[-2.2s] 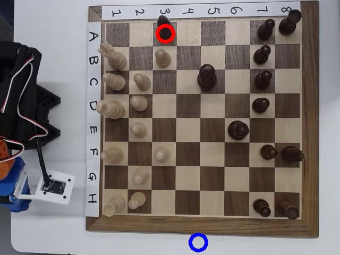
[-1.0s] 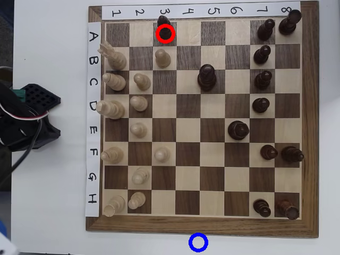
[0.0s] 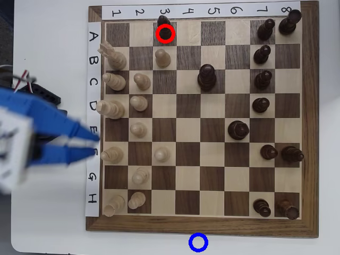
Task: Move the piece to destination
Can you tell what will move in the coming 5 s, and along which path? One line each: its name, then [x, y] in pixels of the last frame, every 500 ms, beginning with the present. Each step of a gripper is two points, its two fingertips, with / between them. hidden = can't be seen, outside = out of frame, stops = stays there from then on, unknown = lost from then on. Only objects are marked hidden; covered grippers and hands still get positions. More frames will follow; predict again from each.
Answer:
gripper: [101, 147]/[101, 149] [107, 79]/[107, 80] [126, 41]/[129, 54] [134, 18]/[146, 43] outside/[157, 27] [149, 1]/[165, 27] [155, 1]/[170, 26] [160, 1]/[175, 26] [164, 8]/[176, 31] [164, 8]/[175, 30] [160, 2]/[172, 24]

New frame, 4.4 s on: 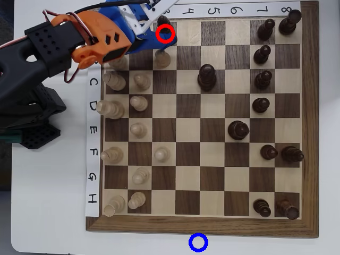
dark brown chess bishop: [165, 28] [165, 28] [164, 28] [164, 26] [166, 28] [166, 29] [170, 34] [206, 100] [214, 179] hidden hidden
gripper: [164, 8]/[176, 30] [160, 2]/[172, 24] [160, 2]/[172, 24] [162, 7]/[167, 16] [167, 16]/[170, 23] [167, 20]/[169, 24] [164, 13]/[166, 19] [203, 89]/[203, 95] [220, 175]/[219, 181] [213, 232]/[211, 237] [201, 254]/outside

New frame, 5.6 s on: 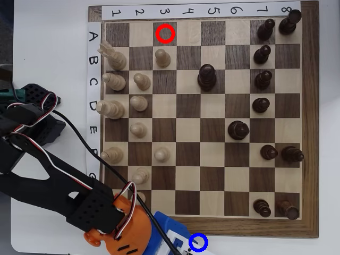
gripper: outside [208, 250]/[205, 254] [208, 246]/[205, 250] [208, 245]/outside [208, 246]/outside outside outside outside outside [20, 223]/[17, 230] [33, 207]/[30, 214]

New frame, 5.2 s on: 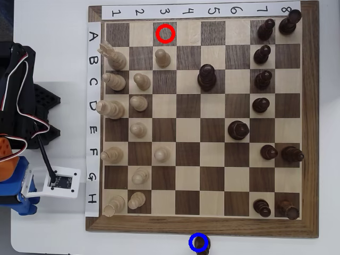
gripper: [35, 207]/[34, 211] [37, 207]/[37, 207] [40, 207]/[40, 207] stops

